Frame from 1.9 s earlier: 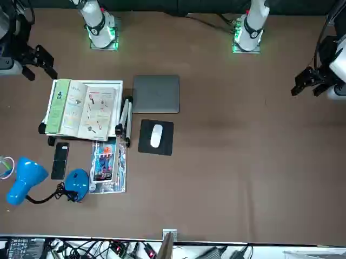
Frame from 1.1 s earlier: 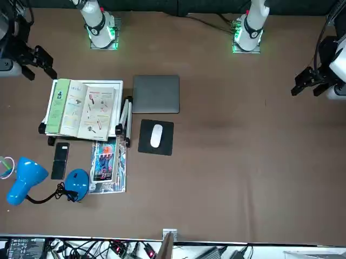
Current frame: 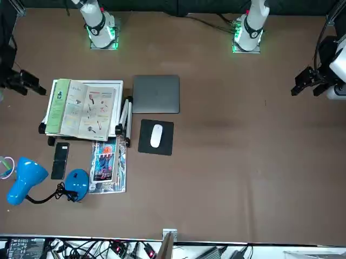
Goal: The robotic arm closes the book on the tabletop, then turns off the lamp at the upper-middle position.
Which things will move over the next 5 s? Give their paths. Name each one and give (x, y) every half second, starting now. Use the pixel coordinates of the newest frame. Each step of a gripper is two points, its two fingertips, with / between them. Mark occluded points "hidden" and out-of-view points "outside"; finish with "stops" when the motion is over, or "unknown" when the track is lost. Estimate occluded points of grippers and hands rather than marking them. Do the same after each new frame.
left gripper: (45, 93)/(26, 94) (43, 108)/(31, 110) (44, 112)/(37, 115) (51, 113)/(47, 117) (57, 116)/(51, 119) (54, 115)/(50, 119) (52, 114)/(49, 119) (55, 114)/(51, 119) (57, 117)/(55, 119) (61, 116)/(58, 118) (64, 115)/(62, 117)

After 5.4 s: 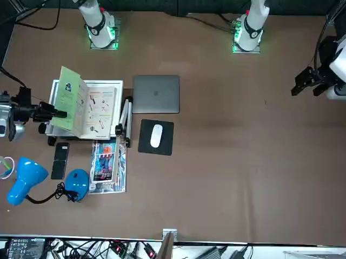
green paperback book with colorful cover: (83, 106) (87, 106) (91, 107) (96, 108) (98, 109) stops
left gripper: (67, 114)/(64, 115) (72, 111)/(70, 113) (81, 111)/(79, 112) (91, 111)/(89, 112) (100, 113)/(98, 114) (110, 115)/(109, 117) (113, 117)/(112, 121) (106, 125)/(105, 129) (99, 137)/(98, 141) (95, 146)/(94, 150) (92, 156)/(91, 159)

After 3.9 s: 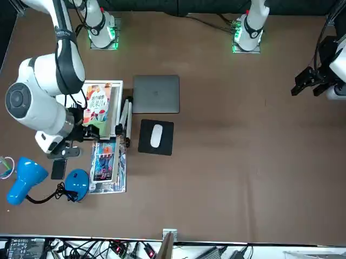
left gripper: (99, 135)/(98, 139) (96, 145)/(95, 148) (93, 154)/(91, 157) (89, 164)/(88, 166) (84, 168)/(83, 170) (81, 172)/(79, 173) (81, 172)/(79, 173) (80, 172)/(78, 173) (79, 173)/(77, 174) stops

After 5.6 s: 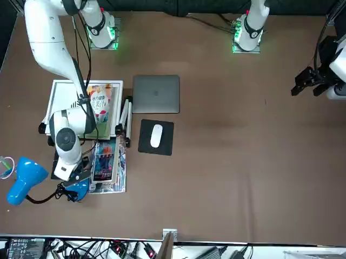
left gripper: (77, 173)/(76, 175) (77, 173)/(76, 175) (77, 173)/(76, 174) (78, 171)/(76, 172) (79, 162)/(77, 165) (81, 151)/(78, 155) (83, 139)/(79, 146) (74, 124)/(59, 127) (62, 109)/(40, 110) (51, 96)/(28, 97) (47, 88)/(23, 89)

